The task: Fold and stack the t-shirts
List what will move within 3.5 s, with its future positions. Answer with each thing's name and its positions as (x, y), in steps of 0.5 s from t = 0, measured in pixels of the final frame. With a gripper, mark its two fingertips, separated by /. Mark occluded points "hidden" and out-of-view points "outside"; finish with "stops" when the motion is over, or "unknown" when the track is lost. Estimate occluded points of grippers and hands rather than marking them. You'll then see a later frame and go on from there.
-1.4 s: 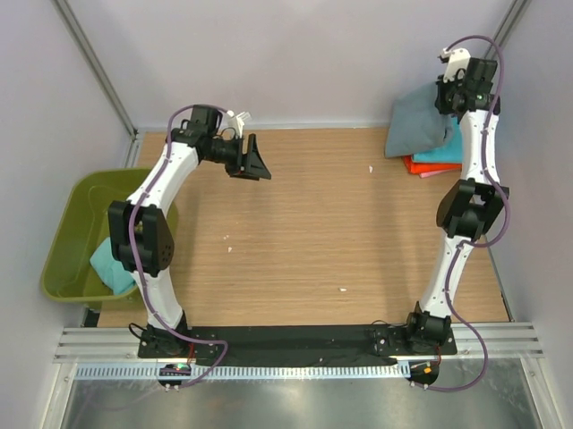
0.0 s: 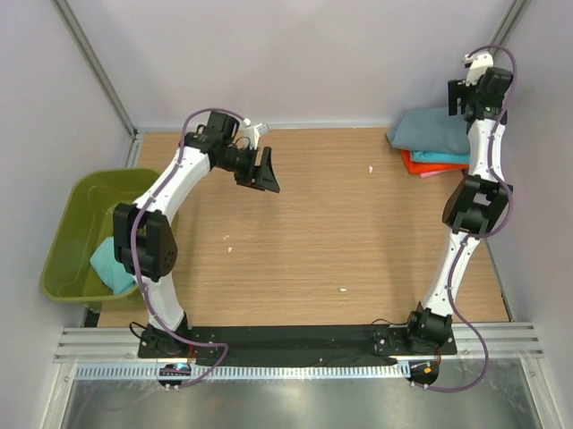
robot's left gripper: (266, 189)/(280, 190) (247, 172)/(268, 178) (241, 182)/(262, 189) (239, 185)/(260, 192) (238, 188)/(259, 195) (236, 191)/(257, 197) (225, 188)/(247, 192) (193, 165)/(224, 172)
robot's right gripper: (453, 102)/(483, 97) (417, 65)/(448, 60) (369, 139)/(389, 142) (348, 138)/(371, 138) (360, 140)/(385, 137) (372, 156)/(398, 150) (384, 144)/(413, 140) (375, 109)/(407, 111)

